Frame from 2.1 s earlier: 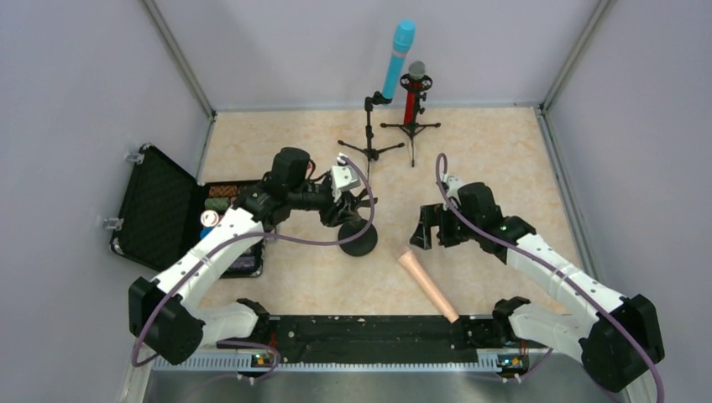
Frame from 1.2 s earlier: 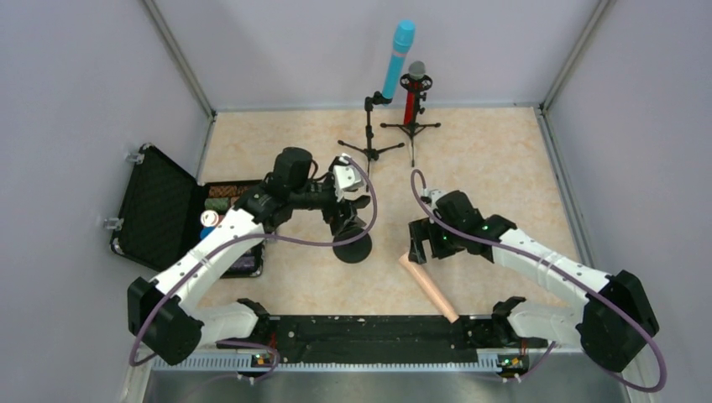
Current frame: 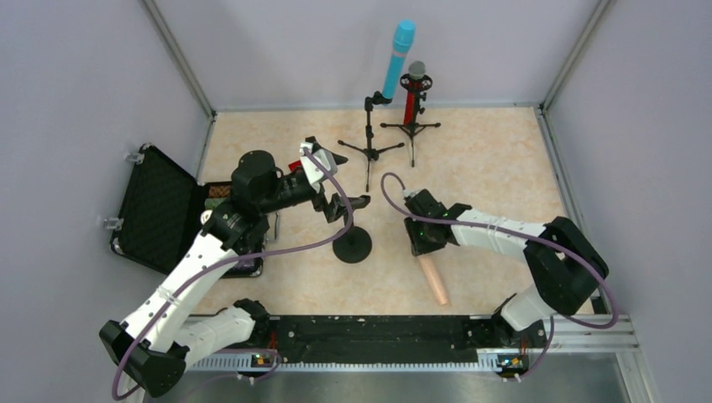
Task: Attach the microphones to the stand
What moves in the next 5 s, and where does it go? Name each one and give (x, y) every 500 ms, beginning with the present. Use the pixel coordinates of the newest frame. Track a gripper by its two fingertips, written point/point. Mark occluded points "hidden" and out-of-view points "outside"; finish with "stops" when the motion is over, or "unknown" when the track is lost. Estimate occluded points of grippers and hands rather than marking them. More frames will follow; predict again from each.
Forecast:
peach microphone: (429, 267) (438, 248) (438, 248) (438, 247) (432, 231) (413, 204) (405, 183) (404, 175) (400, 173) stops
robot's left gripper: (348, 161)/(364, 197) (351, 163)/(366, 198) (351, 167)/(366, 201) (347, 167)/(363, 201) (338, 163)/(358, 195) (330, 165)/(356, 187) (323, 148)/(348, 157) (332, 158)/(350, 180) (337, 176)/(350, 206) (340, 189)/(351, 219) (346, 188)/(357, 220)
robot's right gripper: (416, 251)/(425, 248) (417, 233)/(439, 228) (427, 242)/(442, 237) (427, 241)/(437, 238) (422, 221)/(432, 218) (402, 197)/(411, 194) (396, 180)/(405, 174) (392, 169)/(400, 162) (388, 175)/(395, 166) (385, 174)/(392, 165) (382, 174)/(388, 164)

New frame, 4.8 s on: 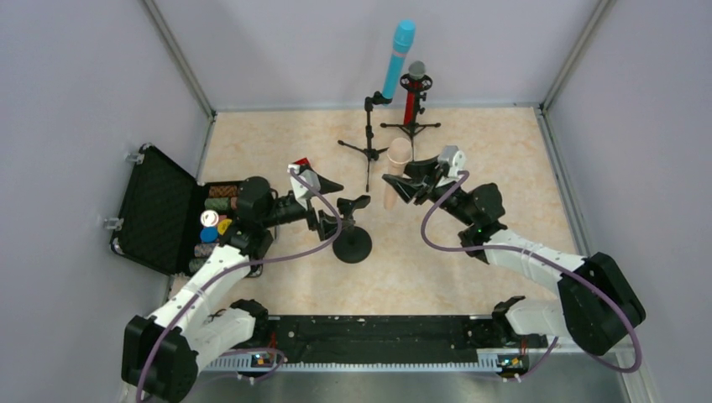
peach microphone: (396, 170) (392, 173) (386, 174) (374, 175) (369, 175) stops
robot's left gripper: (344, 188)/(355, 220) (346, 189)/(359, 219) (346, 193)/(358, 221) (352, 204)/(356, 214) (351, 201)/(355, 213) (347, 193)/(358, 222) (339, 190)/(356, 219) (331, 201)/(351, 226) (338, 205)/(356, 228) (350, 203)/(361, 221) (354, 202)/(361, 217)
robot's right gripper: (384, 172)/(391, 163) (380, 175)/(386, 165) (375, 179)/(379, 168) (361, 181)/(365, 169) (357, 182)/(361, 170) (354, 187)/(362, 166) (354, 194)/(368, 159) (357, 197)/(372, 164) (363, 195)/(380, 165) (382, 193)/(403, 177) (392, 218)/(413, 207)

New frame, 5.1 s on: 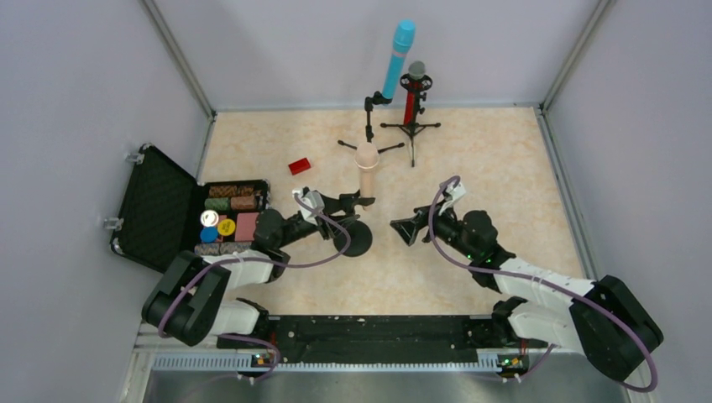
peach microphone: (367, 171) (375, 175) (379, 165) (388, 160) (402, 143) (397, 130) (393, 124) (386, 116) (371, 100) (352, 79) (353, 84)
black round-base microphone stand: (354, 227) (354, 230) (361, 225) (371, 221) (371, 216) (370, 211) (370, 207) (365, 201) (356, 184) (346, 161) (342, 159)
robot's left gripper: (355, 204)/(360, 214) (359, 208)/(362, 214) (364, 197)/(367, 204) (373, 195)/(374, 202) (379, 181)/(381, 190) (376, 175)/(378, 183) (372, 168)/(376, 175) (371, 164)/(375, 170) (349, 141)/(353, 145) (340, 122)/(345, 126) (341, 124)/(346, 128)
robot's right gripper: (392, 220)/(414, 209) (388, 231)/(407, 214) (378, 237)/(393, 216) (369, 234)/(383, 213) (362, 239)/(373, 218) (364, 235)/(377, 214) (370, 236)/(386, 213) (386, 238)/(404, 218) stops

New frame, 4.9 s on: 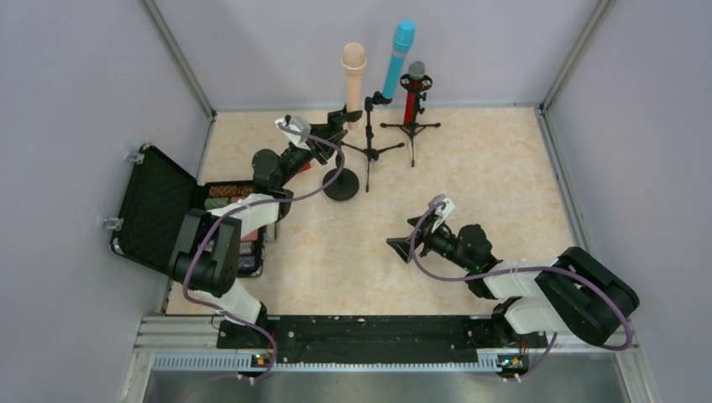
robot's left gripper: (340, 123)/(345, 128) (340, 129)/(345, 133) (331, 121)/(347, 137) (322, 128)/(345, 147) (318, 160)/(340, 174) (309, 183)/(333, 187) (277, 188)/(307, 187) (260, 196)/(291, 194) (252, 197)/(283, 196) (246, 197)/(276, 194) (245, 194)/(276, 191)
robot's right gripper: (388, 238)/(407, 219) (388, 238)/(407, 220) (388, 239)/(408, 220) (388, 240)/(408, 222) (386, 232)/(405, 214) (403, 213)/(422, 203) (431, 196)/(459, 189) (452, 201)/(484, 198) (465, 204)/(498, 203) (478, 199)/(511, 201) (478, 192)/(510, 195)

